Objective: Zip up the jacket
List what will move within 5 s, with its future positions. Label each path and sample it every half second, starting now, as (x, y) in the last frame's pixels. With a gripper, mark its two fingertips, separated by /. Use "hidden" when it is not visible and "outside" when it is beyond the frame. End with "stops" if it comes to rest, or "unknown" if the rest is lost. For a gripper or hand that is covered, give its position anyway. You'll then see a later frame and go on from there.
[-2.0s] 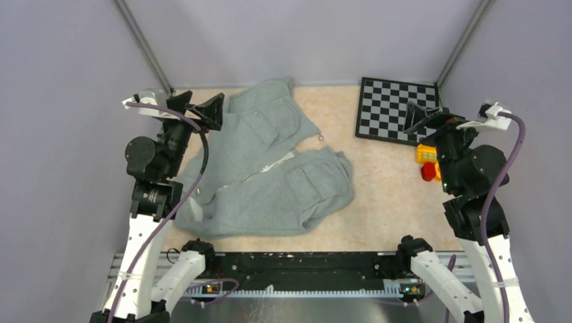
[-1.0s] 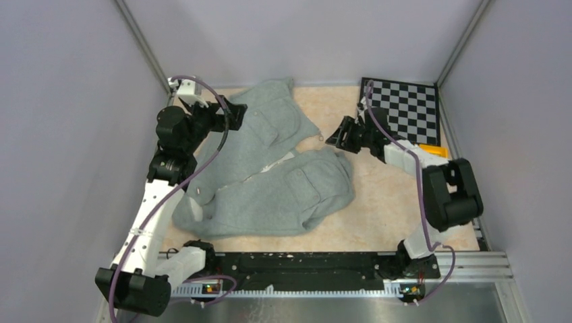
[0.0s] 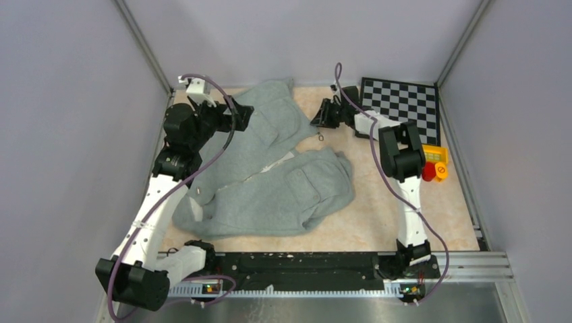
robot's left gripper: (228, 104)/(252, 107) (230, 107)/(255, 110) (237, 108)/(261, 110) (262, 119)/(281, 117) (277, 131)/(290, 127) (286, 135)/(295, 130) (292, 135)/(295, 132) (294, 137)/(294, 137) stops
robot's right gripper: (310, 125)/(315, 126) (305, 130)/(313, 128) (306, 129)/(306, 129) (301, 135)/(301, 135) (297, 139)/(297, 139) (299, 134)/(299, 134) (295, 126)/(295, 126) (299, 124)/(303, 127) (310, 136)/(312, 143) (299, 140)/(299, 147) (300, 141)/(300, 146)

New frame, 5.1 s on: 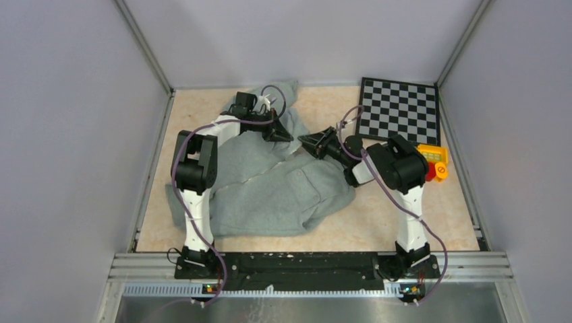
robot's left gripper: (293, 139)/(293, 139) (292, 139)/(294, 137) (289, 126)/(298, 118) (296, 131)/(303, 123) (294, 134)/(300, 127) (297, 129)/(299, 125) (298, 133)/(298, 133) (300, 143)/(300, 143) (298, 140)/(298, 140) (297, 138)/(297, 138) (295, 137)/(295, 137)
robot's right gripper: (300, 137)/(300, 141) (303, 135)/(303, 135) (301, 128)/(301, 128) (300, 128)/(300, 128) (301, 134)/(301, 134) (296, 136)/(296, 136) (299, 138)/(304, 139) (300, 131)/(305, 133) (299, 141)/(304, 137) (298, 145)/(301, 142) (305, 142)/(305, 142)

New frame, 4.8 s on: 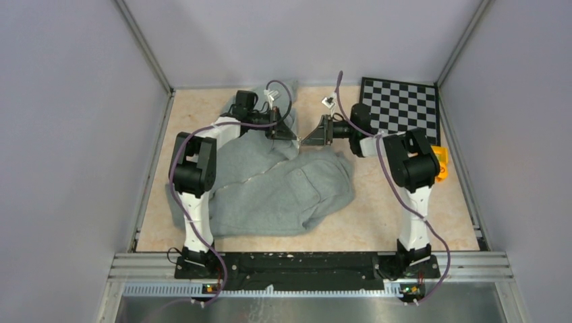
robot's right gripper: (302, 144)/(302, 143) (306, 138)/(307, 140) (325, 141)/(331, 144) (324, 150)/(328, 152) (325, 151)/(328, 152) (321, 147)/(321, 147) (316, 147)/(316, 147) (313, 143)/(313, 143) (312, 135)/(313, 135) (309, 142)/(309, 142) (302, 148)/(302, 148)

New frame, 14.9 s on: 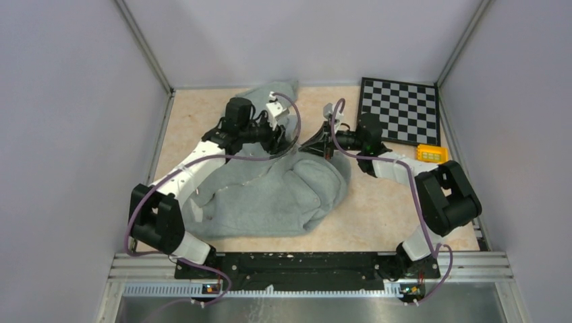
robot's left gripper: (286, 134)/(293, 145) (282, 155)/(289, 156) (286, 153)/(287, 151) (288, 154)/(289, 150) (297, 152)/(297, 146) (293, 151)/(294, 148) (290, 152)/(291, 149) (293, 145)/(294, 140) (294, 144)/(294, 140) (291, 147)/(291, 145) (291, 147)/(291, 146)

